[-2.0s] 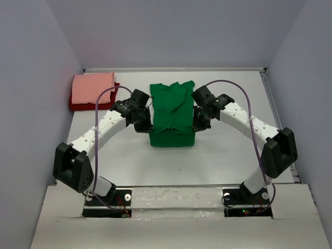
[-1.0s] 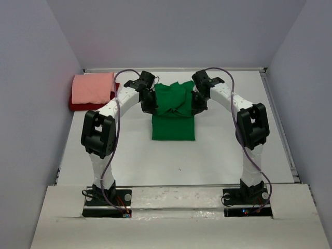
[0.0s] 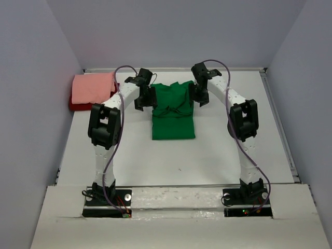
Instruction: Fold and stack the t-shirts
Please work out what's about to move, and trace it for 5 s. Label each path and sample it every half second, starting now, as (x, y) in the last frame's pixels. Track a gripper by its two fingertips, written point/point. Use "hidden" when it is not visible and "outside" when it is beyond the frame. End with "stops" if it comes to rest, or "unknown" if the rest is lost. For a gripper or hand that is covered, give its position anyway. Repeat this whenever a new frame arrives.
green t-shirt: (173, 112) (173, 112) (173, 112) (173, 112) (173, 112) (173, 116) (170, 128) (169, 130) stops
robot's left gripper: (144, 110)/(155, 108) (160, 112)/(160, 112) (168, 130)/(168, 130) (171, 125)/(171, 125) (168, 129)/(168, 129) (169, 134)/(169, 134) (166, 152)/(166, 152) (163, 151)/(163, 151) (165, 144)/(165, 144) (167, 142)/(167, 142) (163, 138)/(163, 138)
robot's right gripper: (192, 106)/(201, 106) (195, 114)/(195, 114) (185, 104)/(185, 104) (187, 129)/(187, 129) (186, 133)/(186, 133) (186, 137)/(186, 137) (191, 149)/(191, 149) (195, 146)/(195, 146) (182, 136)/(182, 136) (182, 144)/(182, 144) (183, 149)/(183, 149)

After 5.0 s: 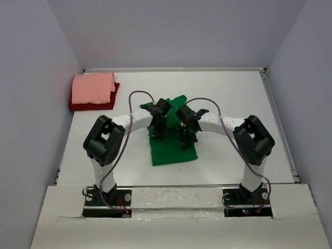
green t-shirt: (170, 131) (170, 131) (169, 132) (168, 132) (168, 132) (168, 132) (168, 132) (168, 132) (167, 131) (165, 128) (163, 126)
robot's left gripper: (163, 138)/(163, 138) (163, 137)/(163, 137) (160, 123)/(160, 123) (161, 117)/(161, 117) (150, 125)/(150, 125) (153, 152)/(153, 152) (155, 159)/(155, 159) (155, 160)/(155, 160) stops
robot's right gripper: (183, 149)/(183, 149) (183, 149)/(183, 149) (182, 149)/(182, 149) (181, 150)/(181, 150) (181, 150)/(181, 150) (176, 131)/(180, 130) (181, 136)/(181, 136) (179, 137)/(179, 137) (179, 141)/(179, 141) (174, 135)/(174, 135) (177, 130)/(177, 130)

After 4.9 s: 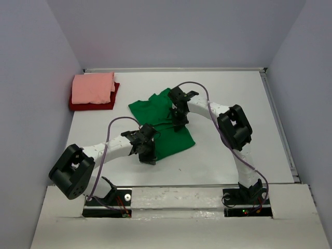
green t-shirt: (163, 124) (164, 132) (165, 140) (164, 140) (164, 140) (164, 140) (164, 140) (166, 139) (165, 138) (164, 137) (162, 136)
robot's left gripper: (155, 163)/(155, 163) (158, 135)/(158, 135) (155, 145)/(155, 145) (157, 145)/(157, 145) (148, 152)/(148, 152) (150, 152)/(150, 152) (151, 160)/(151, 160) (153, 164)/(153, 164) stops
robot's right gripper: (177, 130)/(177, 130) (182, 139)/(182, 139) (175, 150)/(175, 150) (179, 146)/(179, 146) (184, 154)/(184, 154) (177, 146)/(177, 146) (182, 139)/(182, 139) (183, 143)/(183, 143) (182, 148)/(182, 148) (177, 144)/(177, 144) (177, 142)/(177, 142)

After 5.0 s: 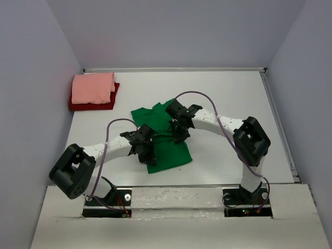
robot's left gripper: (155, 164)/(155, 164) (155, 164)/(155, 164) (155, 164)/(155, 164) (155, 164)/(155, 164) (156, 164)/(156, 164) (158, 164)/(158, 164) (157, 156)/(157, 156) (152, 124)/(152, 124) (153, 112)/(153, 112) (154, 111)/(154, 111) (156, 109)/(156, 109)
robot's right gripper: (177, 142)/(177, 142) (177, 142)/(177, 142) (175, 139)/(175, 139) (177, 136)/(177, 136) (172, 129)/(172, 129) (173, 118)/(173, 118) (183, 110)/(184, 110) (189, 126)/(189, 126) (186, 128)/(186, 128) (180, 141)/(180, 141) (182, 148)/(182, 148)

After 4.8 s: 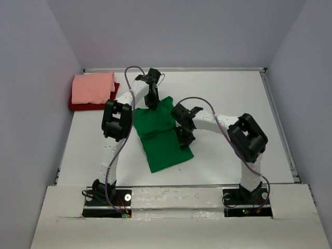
robot's left gripper: (155, 109)/(155, 109) (161, 107)/(161, 107) (173, 110)/(173, 110) (170, 112)/(170, 112) (169, 106)/(169, 106) (162, 89)/(162, 89) (142, 126)/(142, 126) (138, 135)/(139, 134) (139, 144)/(140, 144) (135, 153)/(136, 152) (137, 163)/(143, 158)
robot's right gripper: (182, 148)/(182, 148) (180, 150)/(180, 150) (173, 159)/(173, 159) (174, 158)/(174, 158) (178, 156)/(178, 156) (178, 150)/(182, 149) (191, 161)/(202, 160) (183, 162)/(192, 163) (180, 153)/(188, 156) (182, 156)/(190, 159) (181, 152)/(189, 155)

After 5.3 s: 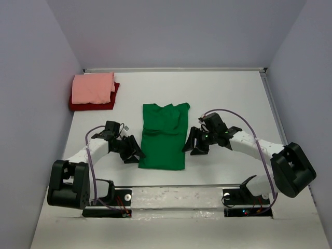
green t-shirt: (164, 137) (164, 137) (164, 137) (164, 137) (164, 137) (164, 137) (164, 137) (165, 140) (167, 144) (168, 144) (166, 139)
robot's left gripper: (139, 161)/(145, 156) (136, 164)/(142, 159) (142, 163)/(147, 158) (145, 161)/(145, 161) (145, 161)/(145, 161) (145, 161)/(145, 161) (145, 161)/(145, 161) (143, 163)/(143, 163) (144, 168)/(144, 168) (142, 160)/(142, 160) (142, 140)/(142, 140)
robot's right gripper: (182, 150)/(190, 153) (184, 147)/(191, 150) (184, 146)/(192, 150) (186, 152)/(194, 155) (181, 161)/(189, 163) (175, 164)/(182, 167) (180, 166)/(180, 166) (182, 167)/(182, 167) (184, 174)/(184, 174) (184, 173)/(184, 173) (181, 159)/(181, 159)

